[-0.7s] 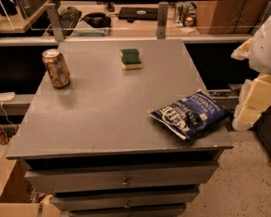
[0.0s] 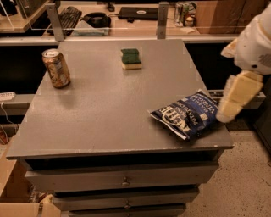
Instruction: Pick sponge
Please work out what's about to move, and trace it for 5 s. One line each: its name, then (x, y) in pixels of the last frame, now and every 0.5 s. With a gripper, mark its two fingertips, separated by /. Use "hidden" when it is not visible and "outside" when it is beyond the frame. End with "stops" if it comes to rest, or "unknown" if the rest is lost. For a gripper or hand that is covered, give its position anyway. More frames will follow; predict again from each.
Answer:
green and yellow sponge: (131, 59) (131, 59) (131, 59) (131, 59) (131, 59) (131, 59) (131, 59) (131, 58) (133, 55) (130, 54) (124, 51)
robot gripper: (222, 120)/(220, 114) (188, 102)/(187, 97) (154, 84)/(153, 80) (144, 83)/(143, 79) (134, 82)/(133, 77) (126, 80)/(127, 73) (123, 76)/(128, 64) (123, 71)/(130, 56) (128, 64)/(133, 53) (128, 63)/(131, 54) (127, 60)/(130, 52)

